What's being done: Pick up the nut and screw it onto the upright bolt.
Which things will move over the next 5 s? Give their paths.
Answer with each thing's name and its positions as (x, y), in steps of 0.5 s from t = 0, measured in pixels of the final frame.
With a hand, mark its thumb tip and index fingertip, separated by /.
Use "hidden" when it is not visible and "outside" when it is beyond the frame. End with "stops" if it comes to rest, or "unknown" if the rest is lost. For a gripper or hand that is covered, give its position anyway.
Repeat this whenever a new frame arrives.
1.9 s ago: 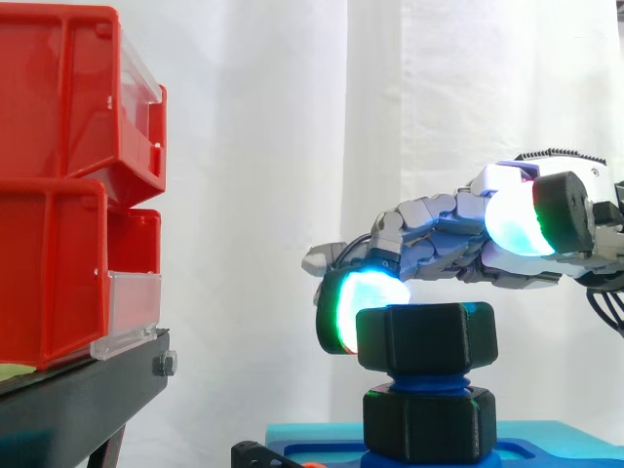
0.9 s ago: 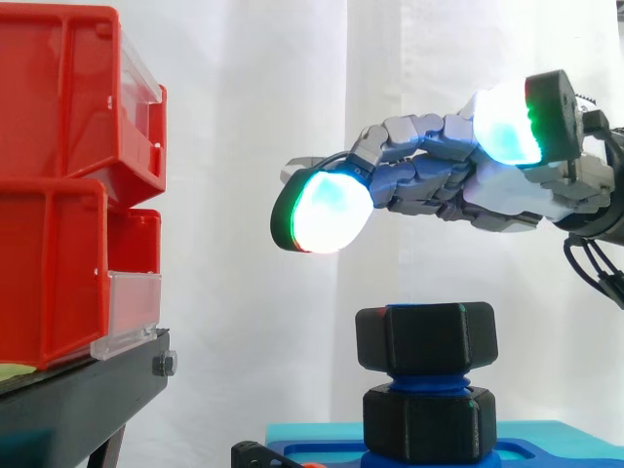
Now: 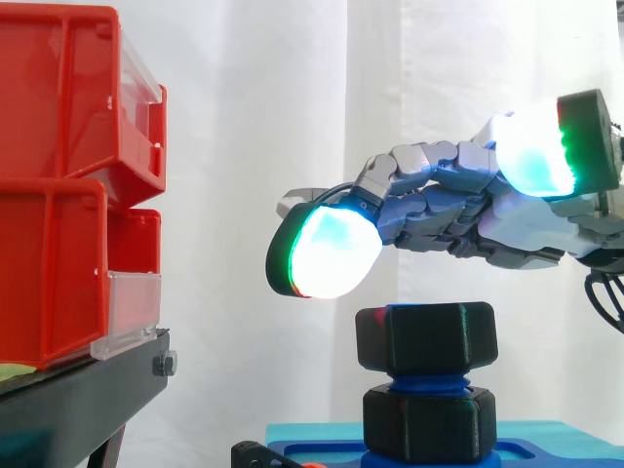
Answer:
black hex nut: (427, 338) (427, 338) (427, 338) (427, 338) (427, 338) (427, 338) (429, 338) (434, 336) (439, 334) (436, 333) (429, 340)
five-fingered robot hand: (539, 142)/(314, 291) (520, 138)/(303, 287) (512, 141)/(297, 293) (511, 158)/(300, 315) (507, 183)/(297, 344) (502, 210)/(291, 375) (497, 227)/(297, 389) (490, 229)/(321, 380) (483, 232)/(344, 371) (473, 209)/(374, 357) (469, 197)/(404, 338)

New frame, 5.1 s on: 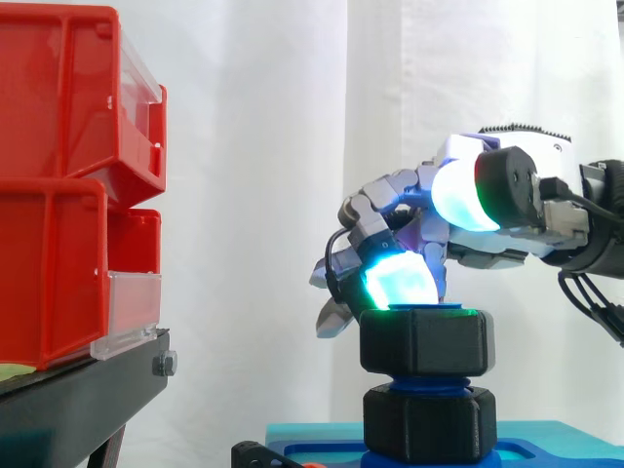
five-fingered robot hand: (468, 195)/(409, 333) (476, 190)/(333, 322) (485, 199)/(268, 326) (490, 205)/(269, 347) (501, 224)/(290, 381) (498, 238)/(324, 387) (491, 249)/(357, 390) (481, 258)/(389, 389) (476, 244)/(347, 361) (484, 214)/(308, 346) (500, 177)/(283, 345)

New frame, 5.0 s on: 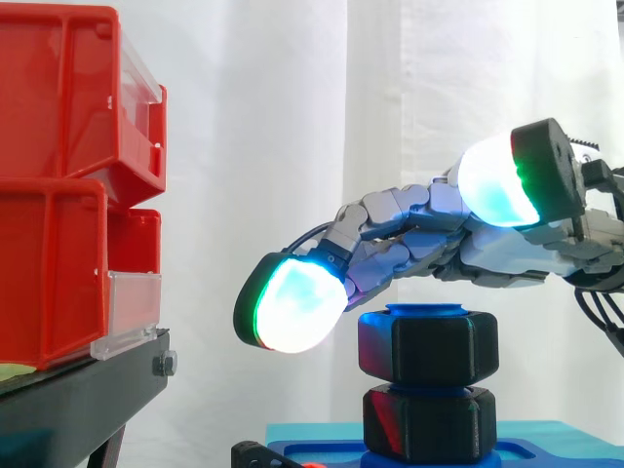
five-fingered robot hand: (500, 177)/(283, 345) (502, 185)/(307, 366) (493, 204)/(330, 368) (483, 211)/(354, 365) (480, 200)/(332, 352) (486, 187)/(318, 345) (502, 179)/(317, 347) (504, 200)/(332, 345) (497, 220)/(357, 348) (490, 226)/(395, 356) (487, 233)/(389, 358)

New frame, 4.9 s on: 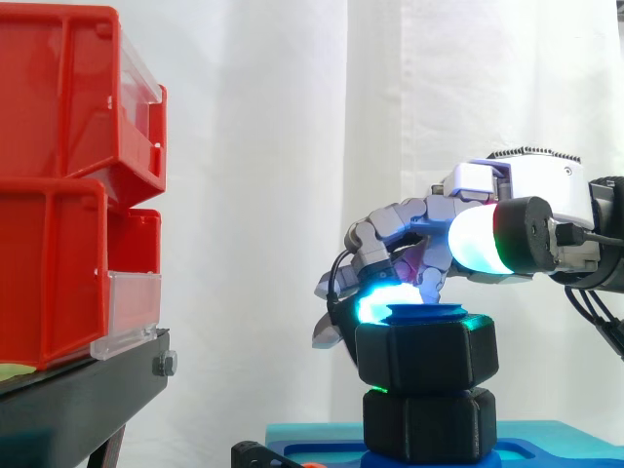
five-fingered robot hand: (486, 238)/(404, 363) (492, 216)/(331, 340) (507, 204)/(285, 337) (522, 208)/(284, 359) (521, 218)/(295, 371) (512, 225)/(325, 379) (499, 230)/(369, 379) (491, 237)/(398, 377) (492, 221)/(343, 359) (500, 191)/(281, 329) (520, 179)/(264, 329)

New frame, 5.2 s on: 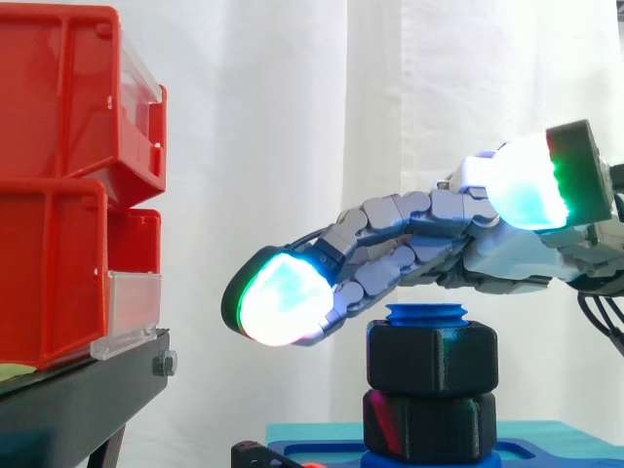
five-fingered robot hand: (530, 178)/(261, 336) (553, 221)/(285, 386) (560, 246)/(317, 415) (553, 255)/(330, 416) (534, 264)/(349, 418) (529, 274)/(361, 416) (523, 284)/(373, 414) (518, 293)/(385, 411) (502, 254)/(346, 401) (500, 232)/(312, 378) (512, 224)/(309, 380)

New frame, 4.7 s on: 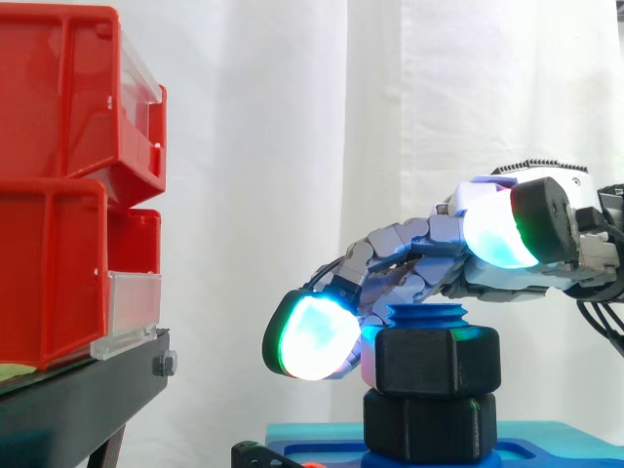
five-fingered robot hand: (503, 226)/(303, 373) (518, 222)/(313, 384) (518, 222)/(325, 386) (515, 237)/(350, 389) (513, 250)/(373, 391) (512, 250)/(383, 391) (511, 250)/(387, 392) (509, 251)/(368, 395) (500, 236)/(323, 375) (502, 206)/(314, 368) (509, 195)/(328, 379)

